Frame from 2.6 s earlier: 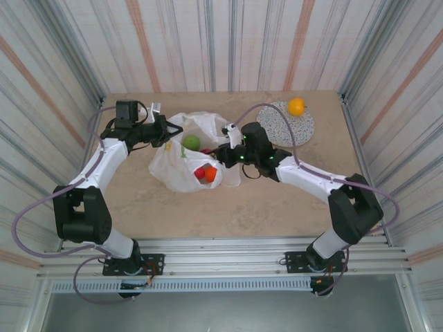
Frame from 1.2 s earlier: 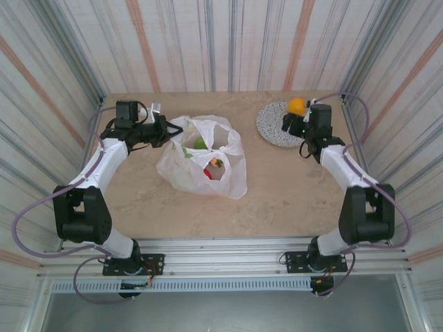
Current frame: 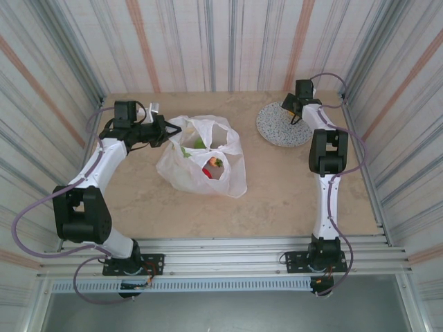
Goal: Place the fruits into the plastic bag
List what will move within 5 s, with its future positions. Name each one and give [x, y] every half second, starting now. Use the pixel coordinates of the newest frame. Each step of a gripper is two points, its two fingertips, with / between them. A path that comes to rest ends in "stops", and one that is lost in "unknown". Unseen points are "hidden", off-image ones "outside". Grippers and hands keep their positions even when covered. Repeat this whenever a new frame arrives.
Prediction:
yellow-orange fruit: [296, 107] [293, 109] [267, 129] [249, 151] [234, 165] [217, 156] [204, 137] [205, 133] [208, 135] [218, 139] [225, 141]
green fruit: [200, 145] [200, 145] [200, 145] [200, 145] [200, 145] [199, 145] hidden [196, 143] [194, 143] [201, 147] [206, 152]
robot's right gripper: [288, 103]/[303, 111] [286, 105]/[300, 112] [255, 127]/[271, 128] [241, 173]/[254, 166] [227, 170]/[242, 163] [205, 169]/[219, 160] [192, 142]/[209, 137] [198, 132]/[218, 131] [200, 137]/[221, 134] [204, 153]/[220, 146] [217, 169]/[227, 160]

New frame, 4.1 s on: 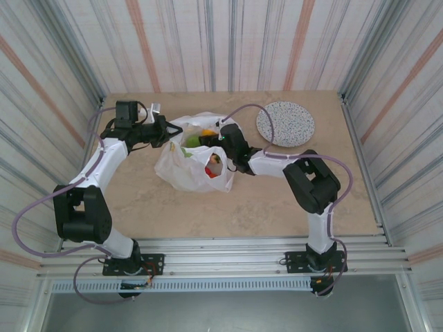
yellow-orange fruit: [208, 136] [221, 139] [225, 141] [229, 144] [230, 146] [229, 147] [229, 146] [232, 142] [228, 142] hidden hidden
white plastic bag: [197, 153] [206, 157] [210, 158] [213, 161] [214, 163] [214, 163] [215, 159] [215, 148] [219, 151] [232, 154] [239, 156]
green fruit: [194, 142] [203, 148] [206, 152] hidden hidden hidden hidden hidden hidden hidden hidden
red fruit: [208, 172] [209, 176] [214, 175] hidden hidden hidden [219, 178] hidden hidden hidden hidden
pink fruit with green leaves: [214, 159] [219, 162] [224, 164] [228, 166] [231, 168] [233, 169] [232, 166] [228, 156] hidden hidden hidden
robot's left gripper: [182, 130]/[182, 130] [182, 130]/[182, 130] [182, 131]/[182, 131] [182, 131]/[182, 131] [182, 131]/[182, 131] [182, 131]/[182, 131] [182, 132]/[182, 131] [181, 123]/[181, 123] [178, 129]/[181, 124] [143, 135]/[158, 125] [119, 162]/[142, 153]
robot's right gripper: [201, 138]/[221, 135] [206, 157]/[221, 149] [216, 174]/[224, 164] [229, 184]/[235, 171] [233, 202]/[241, 191] [251, 189]/[264, 181] [252, 180]/[253, 180] [248, 139]/[248, 139] [242, 134]/[249, 134] [276, 122]/[300, 122] [301, 157]/[326, 160]

